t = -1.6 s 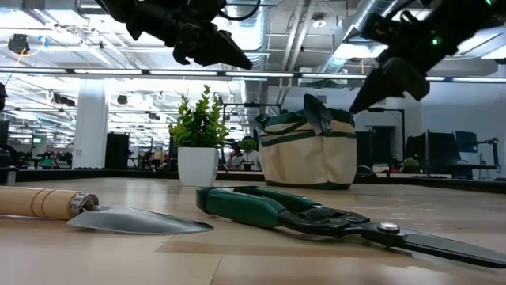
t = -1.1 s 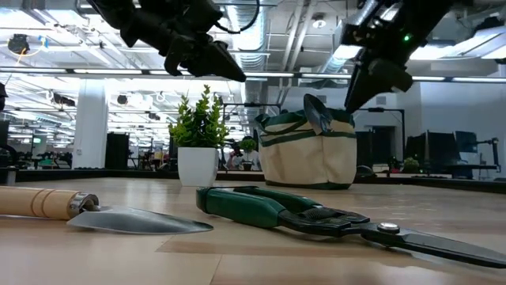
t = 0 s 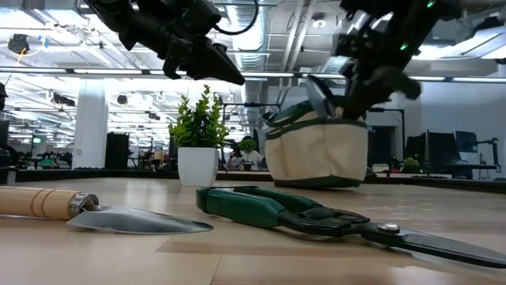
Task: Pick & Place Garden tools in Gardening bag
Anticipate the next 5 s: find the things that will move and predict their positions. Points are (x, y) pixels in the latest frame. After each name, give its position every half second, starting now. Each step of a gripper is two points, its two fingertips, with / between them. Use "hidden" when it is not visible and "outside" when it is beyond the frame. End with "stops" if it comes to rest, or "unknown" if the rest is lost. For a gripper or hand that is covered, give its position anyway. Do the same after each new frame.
beige and green canvas gardening bag: (316, 143) (343, 137) (360, 134) (363, 134) stops
robot's left gripper: (244, 80)/(244, 80) (247, 76)/(247, 76) (248, 74)/(248, 74) (248, 74)/(248, 74) (249, 70)/(248, 70) (236, 40)/(236, 40) (181, 22)/(180, 22) outside (146, 80)/(146, 80) (99, 109)/(89, 103) (46, 172)/(7, 161)
robot's right gripper: (341, 124)/(341, 124) (379, 114)/(379, 114) (422, 107)/(422, 107) (419, 104)/(405, 108) (438, 16)/(430, 22) outside (467, 19)/(467, 19) (485, 22)/(485, 22) (469, 31)/(469, 31) (473, 33)/(473, 33) (473, 34)/(473, 34)

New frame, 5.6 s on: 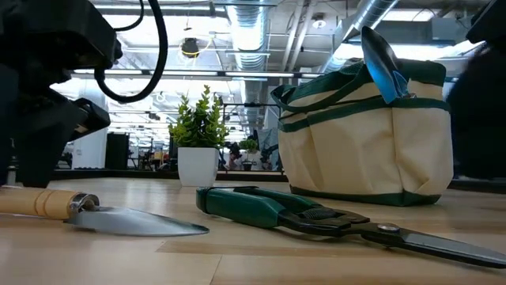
wooden-handled steel trowel: (91, 212) (91, 212) (101, 208) (100, 185) (120, 77) (206, 26) (246, 14) (263, 8) (265, 6) (267, 6) (272, 8)
robot's left gripper: (35, 190)/outside (28, 223)/outside (33, 211)/(8, 212) outside (72, 83)/(60, 77) (186, 42)/(185, 41) (245, 12)/(248, 11) (258, 15)/(260, 13) (260, 11)/(263, 9) (261, 12)/(264, 10) (259, 10)/(264, 5)
robot's right gripper: (472, 35)/(472, 35) (473, 34)/(473, 34) (473, 32)/(473, 32) (473, 32)/(473, 32) (473, 27)/(473, 27) outside outside outside outside outside outside

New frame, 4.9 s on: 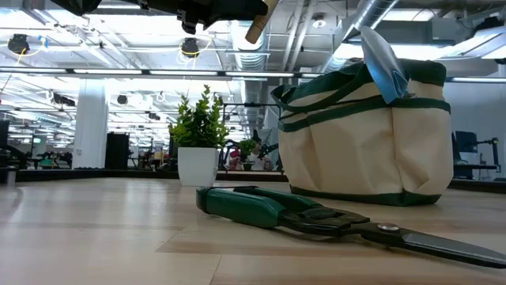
beige and green canvas gardening bag: (366, 135) (366, 135) (366, 134) (367, 134) (369, 134) (371, 134) (372, 135) (380, 135) stops
wooden-handled steel trowel: (270, 6) (280, 20) (289, 34) (293, 49) (296, 62) (298, 76) (297, 94) (304, 107) (305, 110) stops
robot's left gripper: (259, 12)/(264, 7) (250, 12)/(257, 6) (237, 19)/(246, 15) (235, 20)/(245, 17) (235, 21)/(244, 18) (235, 21)/(244, 18) (235, 21)/(244, 18) (235, 21)/(244, 18) (235, 21)/(244, 18) (235, 21)/(244, 18) (235, 6)/(241, 1)
robot's right gripper: outside outside outside (295, 6)/(295, 6) (301, 12)/(301, 12) (295, 16)/(295, 16) (290, 62)/(290, 62) (299, 74)/(299, 74) (300, 74)/(300, 74) (302, 61)/(301, 67) outside

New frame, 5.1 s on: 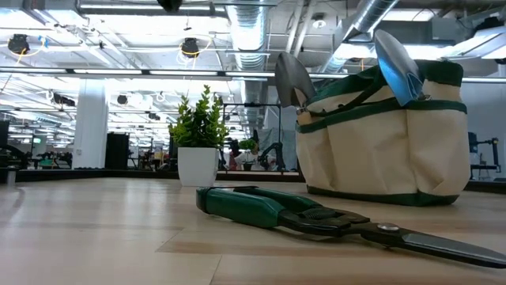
green-handled garden shears: (336, 222) (336, 222) (336, 222) (336, 222) (336, 222) (336, 222) (331, 221) (316, 216) (296, 172) (275, 102) (255, 31)
robot's left gripper: outside outside outside (221, 40)/(221, 40) (231, 141)/(227, 142) (244, 171)/(214, 179) (233, 204)/(209, 209) (237, 218)/(222, 222) (219, 152)/(218, 153) (208, 20)/(208, 20) outside

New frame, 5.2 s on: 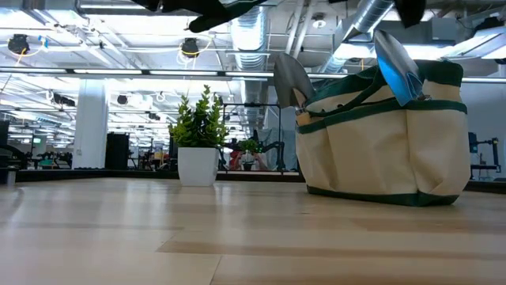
green-handled garden shears: (247, 3) (248, 2) (249, 2) (250, 1) (254, 1) (257, 2) (259, 2) (262, 3) (284, 3) (342, 13) (364, 36)
robot's left gripper: (226, 13)/(226, 13) (223, 15)/(223, 16) (221, 13)/(221, 13) outside (245, 8)/(245, 8) (245, 8)/(245, 8) (245, 8)/(246, 8) (245, 7)/(247, 6) outside outside outside
robot's right gripper: outside outside outside outside outside outside outside outside outside outside (358, 16)/(359, 18)

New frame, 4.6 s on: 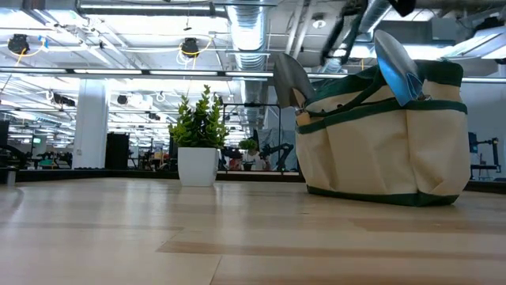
green-handled garden shears: (354, 16) (366, 41) (371, 60) (375, 75) hidden hidden hidden hidden hidden hidden hidden
robot's left gripper: outside outside outside (221, 0)/outside (217, 9)/(218, 8) (217, 11)/(217, 9) (215, 15)/(215, 14) (204, 16)/(204, 16) (144, 7)/(144, 7) (153, 8)/(153, 8) outside
robot's right gripper: outside (358, 21)/(358, 23) (366, 23)/(367, 25) (357, 59)/(358, 61) (345, 106)/(346, 107) (346, 103)/(348, 110) (329, 29)/(328, 35) outside outside outside outside

